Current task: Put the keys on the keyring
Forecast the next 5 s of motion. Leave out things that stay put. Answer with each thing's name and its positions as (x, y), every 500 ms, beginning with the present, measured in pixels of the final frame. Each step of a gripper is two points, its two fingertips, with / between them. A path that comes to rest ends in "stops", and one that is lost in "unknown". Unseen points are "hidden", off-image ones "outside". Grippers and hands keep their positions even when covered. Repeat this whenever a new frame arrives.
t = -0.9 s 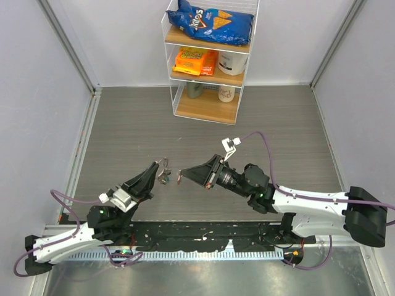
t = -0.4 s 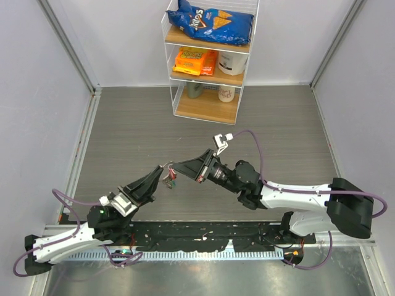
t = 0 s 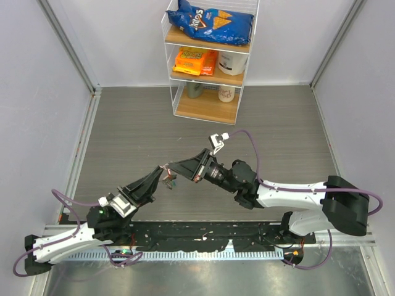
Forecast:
metal keyring with green-tagged keys: (169, 176) (169, 176) (169, 175) (167, 173) (167, 173) (169, 174) (175, 179) (183, 184) (190, 187) (190, 178) (193, 184)
red-headed key: (169, 173) (168, 173) (167, 173) (165, 171) (164, 173) (166, 174) (172, 177) (181, 181) (188, 183) (196, 175) (196, 179)
robot's left gripper: (161, 168)/(161, 168) (162, 167)/(162, 167) (162, 166)/(162, 166) (160, 165)/(160, 165) (160, 164)/(160, 164) (162, 165)/(162, 165) (170, 170)/(170, 170) (181, 177)/(181, 177) (186, 180)/(188, 185) (188, 173)/(196, 188) (187, 168)/(196, 180)
robot's right gripper: (169, 165)/(169, 165) (168, 166)/(168, 166) (166, 165)/(166, 165) (164, 164)/(164, 164) (162, 165)/(162, 165) (164, 165)/(164, 165) (173, 168)/(173, 168) (183, 168)/(183, 168) (187, 170)/(187, 170) (196, 163)/(196, 163) (198, 167)/(198, 167)

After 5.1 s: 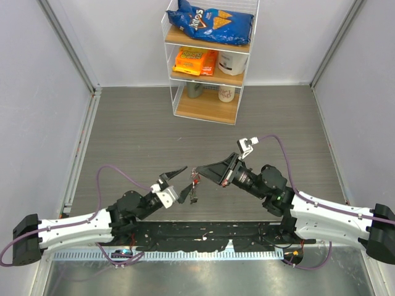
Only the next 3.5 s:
metal keyring with green-tagged keys: (194, 186) (194, 188) (193, 190) (198, 182) (205, 179) (208, 178) (208, 176) (208, 174)
red-headed key: (196, 181) (196, 182) (196, 184) (193, 196) (202, 190) (215, 182) (218, 179) (218, 179)
robot's left gripper: (188, 167)/(196, 180) (195, 178)/(195, 178) (196, 176)/(196, 176) (198, 168)/(198, 168) (206, 160)/(207, 162) (206, 158)/(213, 169) (199, 141)/(214, 161) (184, 151)/(200, 170)
robot's right gripper: (197, 168)/(197, 168) (191, 176)/(191, 176) (200, 179)/(199, 179) (223, 178)/(225, 178) (222, 187)/(228, 187) (225, 188)/(234, 188) (230, 180)/(245, 177) (226, 163)/(246, 156)

